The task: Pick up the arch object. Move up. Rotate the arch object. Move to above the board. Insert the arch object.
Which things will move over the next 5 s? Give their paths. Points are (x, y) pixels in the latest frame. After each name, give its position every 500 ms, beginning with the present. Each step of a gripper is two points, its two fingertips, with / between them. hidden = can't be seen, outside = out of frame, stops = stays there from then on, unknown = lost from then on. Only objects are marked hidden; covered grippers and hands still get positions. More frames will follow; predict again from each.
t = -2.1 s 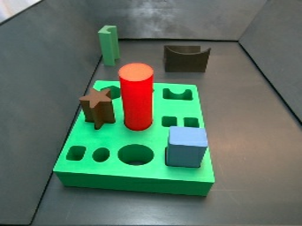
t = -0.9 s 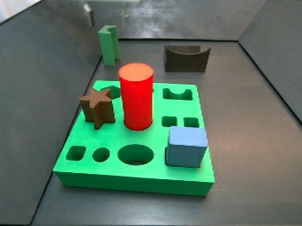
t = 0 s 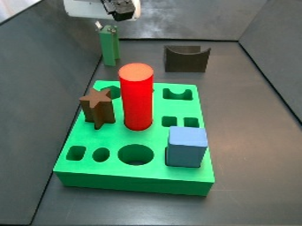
green arch block: (109, 45) (108, 42) (107, 39) (106, 35) (119, 21) (133, 6) (133, 1) (133, 2) (133, 18) (134, 34) (135, 50)
gripper: (116, 42)/(101, 41) (113, 42)/(102, 41) (112, 42)/(100, 41) (110, 32)/(98, 31) (121, 15)/(108, 15) outside outside outside (139, 14)/(125, 14) (140, 35)/(126, 35) (140, 48)/(127, 48)

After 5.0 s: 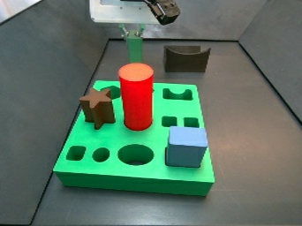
green arch block: (135, 50) (134, 49) (134, 49) (134, 49) (134, 49) (134, 49) (134, 49) (134, 49) (134, 49) (134, 49) (132, 36)
gripper: (140, 48)/(127, 48) (148, 48)/(120, 47) (149, 30)/(119, 30) (148, 25)/(118, 23) (145, 27)/(120, 21) (141, 28)/(124, 20) (137, 29)/(129, 20) (132, 30)/(133, 19) (132, 44)/(133, 32) (133, 55)/(134, 48) (132, 44)/(132, 39)

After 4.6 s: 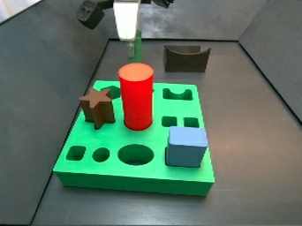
green arch block: (134, 49) (132, 33) (129, 16) hidden hidden hidden hidden hidden hidden hidden hidden
gripper: (133, 54)/(134, 48) (131, 41)/(132, 36) (127, 14)/(129, 11) outside outside outside outside outside outside outside outside

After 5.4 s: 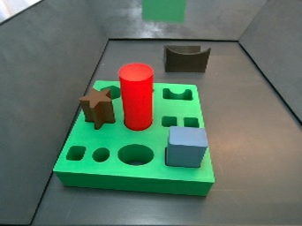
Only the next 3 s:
green arch block: (164, 0) (177, 21) (189, 52) (185, 65) (181, 73) stops
gripper: outside (192, 22)/(168, 21) (200, 59)/(180, 59) (196, 76)/(177, 76) (188, 76)/(169, 76) (189, 77)/(170, 77) (191, 76)/(172, 76)

